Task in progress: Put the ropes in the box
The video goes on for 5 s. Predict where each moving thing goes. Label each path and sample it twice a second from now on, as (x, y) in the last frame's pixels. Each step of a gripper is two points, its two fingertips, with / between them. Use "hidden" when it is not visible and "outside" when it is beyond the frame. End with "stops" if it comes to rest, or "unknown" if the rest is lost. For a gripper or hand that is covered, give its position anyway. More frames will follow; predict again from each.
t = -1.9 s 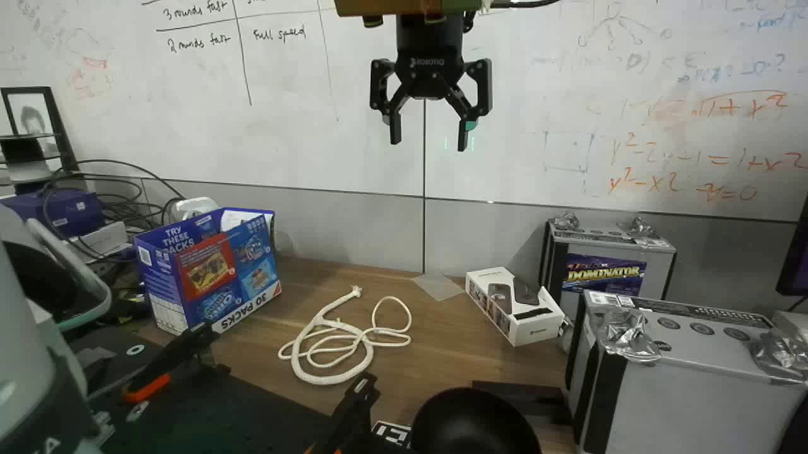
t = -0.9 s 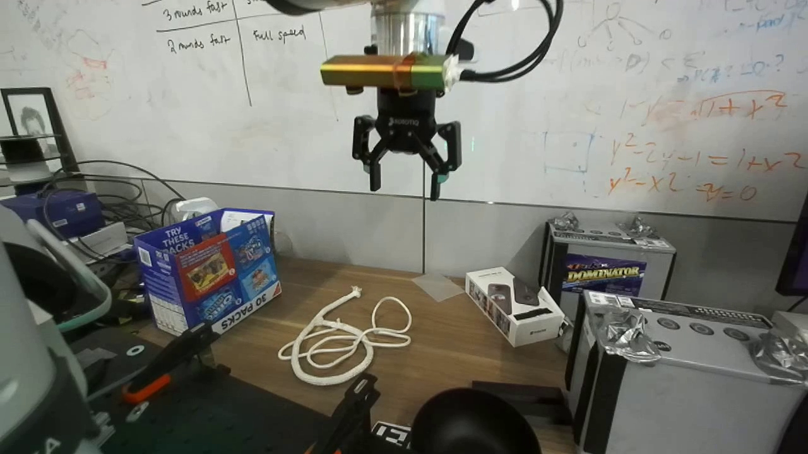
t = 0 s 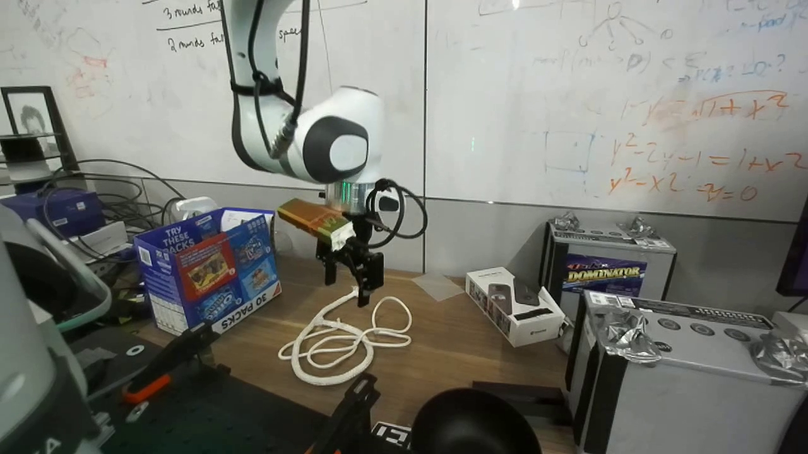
thin white rope: (352, 334) (352, 334) (352, 334) (352, 334) (352, 334) (352, 334) (352, 334) (352, 334) (353, 336) (348, 332) (331, 313)
gripper: (363, 304)/(331, 285) (362, 336)/(344, 311) (371, 343)/(360, 316) (382, 354)/(372, 327) (386, 360)/(375, 333) (378, 356)/(365, 330) (378, 355)/(362, 330) (385, 356)/(369, 331) (385, 356)/(372, 337) (374, 352)/(371, 347) (349, 323)/(348, 321)

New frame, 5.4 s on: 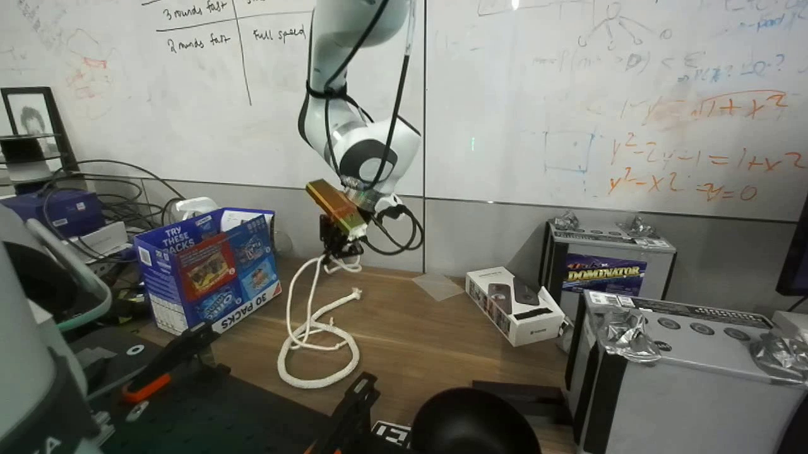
thin white rope: (317, 298) (287, 231) (246, 162) (208, 119) (193, 136) (181, 154) (184, 175) (191, 196) (194, 214) (193, 228) (193, 239)
gripper: (325, 265)/(324, 263) (283, 185)/(282, 184) (250, 101)/(249, 100) (180, 29)/(178, 28) (164, 59)/(163, 58) (179, 91)/(177, 90) (180, 111)/(178, 110) (192, 144)/(191, 143) (193, 173)/(192, 172) (193, 195)/(192, 195) (198, 202)/(192, 198)

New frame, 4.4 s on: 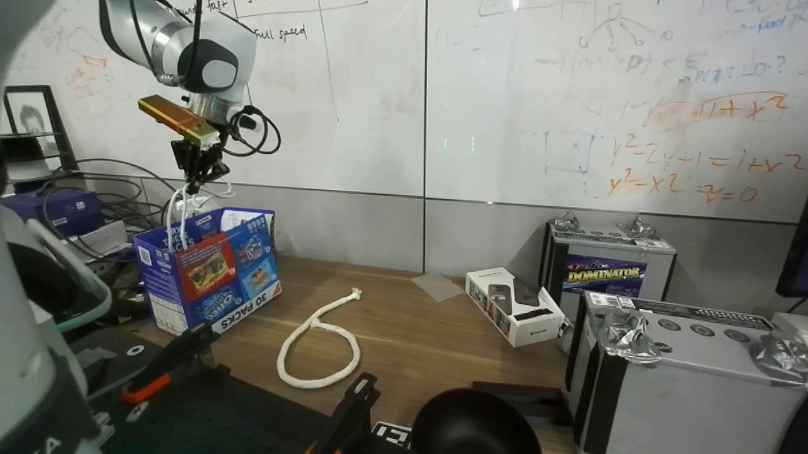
gripper: (193, 193)/(191, 192) (196, 200)/(193, 198) (220, 207)/(197, 195) (263, 204)/(224, 192) (301, 228)/(255, 226) (330, 269)/(287, 266) (322, 339)/(289, 325) (308, 369)/(286, 345) (317, 381)/(298, 355) (320, 390)/(303, 362) (324, 390)/(307, 361)

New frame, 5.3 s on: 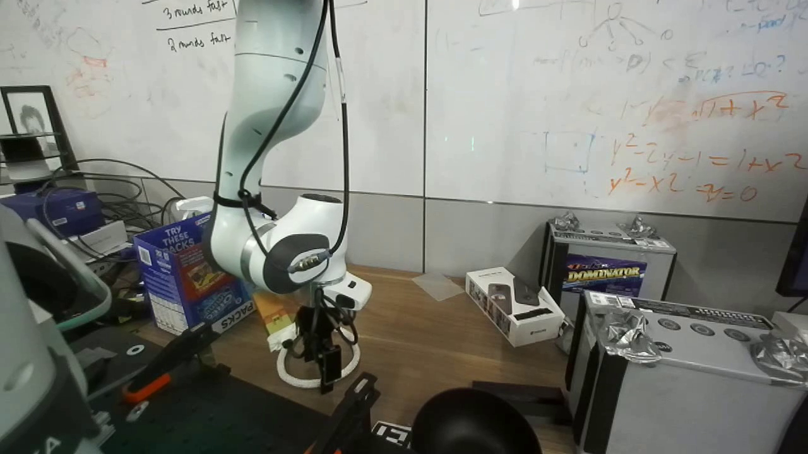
thick white rope: (319, 342) (318, 340) (317, 338) (314, 335) (303, 317) (285, 274) (263, 220) (226, 164) (206, 147) (185, 129) (174, 135)
gripper: (326, 390)/(310, 361) (328, 389)/(312, 361) (328, 387)/(315, 364) (320, 371)/(317, 364) (304, 346)/(302, 343) (297, 259)/(294, 256) (272, 181)/(270, 179) (229, 99)/(225, 97) (200, 65)/(197, 63) (181, 43)/(178, 41) (182, 67)/(178, 66)

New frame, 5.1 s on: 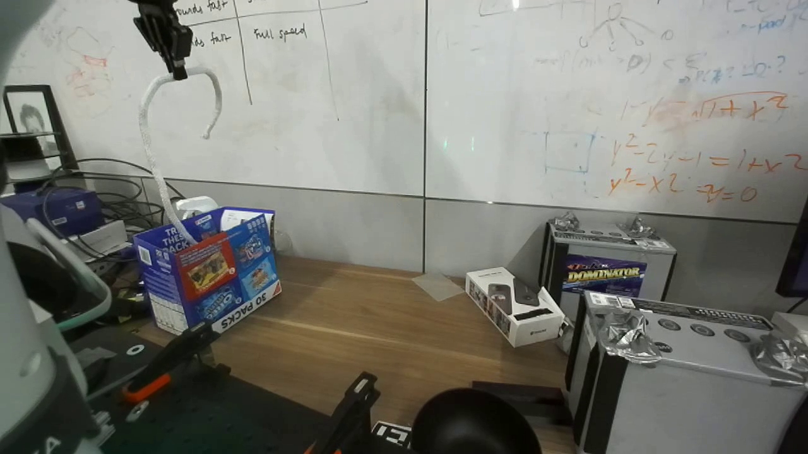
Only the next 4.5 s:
thick white rope: (175, 146) (178, 186) (196, 214) (205, 221) hidden hidden hidden hidden hidden hidden
gripper: (182, 80)/(179, 79) (190, 130)/(186, 129) (209, 167)/(205, 166) (226, 176)/(223, 175) (219, 184)/(209, 180) (232, 186)/(201, 180) (267, 146)/(222, 148) (293, 92)/(244, 100) (301, 24)/(233, 30) outside

